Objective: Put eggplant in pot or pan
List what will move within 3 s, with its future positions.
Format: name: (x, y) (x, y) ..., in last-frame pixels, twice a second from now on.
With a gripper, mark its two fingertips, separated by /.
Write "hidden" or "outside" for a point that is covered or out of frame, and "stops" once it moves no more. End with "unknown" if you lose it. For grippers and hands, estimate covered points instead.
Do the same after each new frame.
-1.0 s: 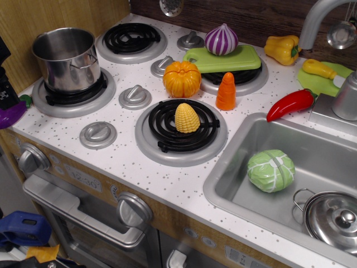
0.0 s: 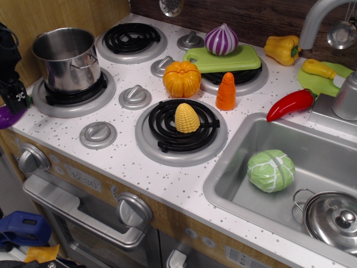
purple toy eggplant: (11, 114) (11, 114) (13, 117) (12, 115) (3, 105) (1, 62) (27, 27)
black robot gripper: (21, 112)/(3, 97) (23, 119)/(6, 103) (25, 131)/(9, 114) (24, 126)/(10, 113) (13, 117)/(0, 104) (11, 75)/(0, 64) (42, 45)/(28, 35)

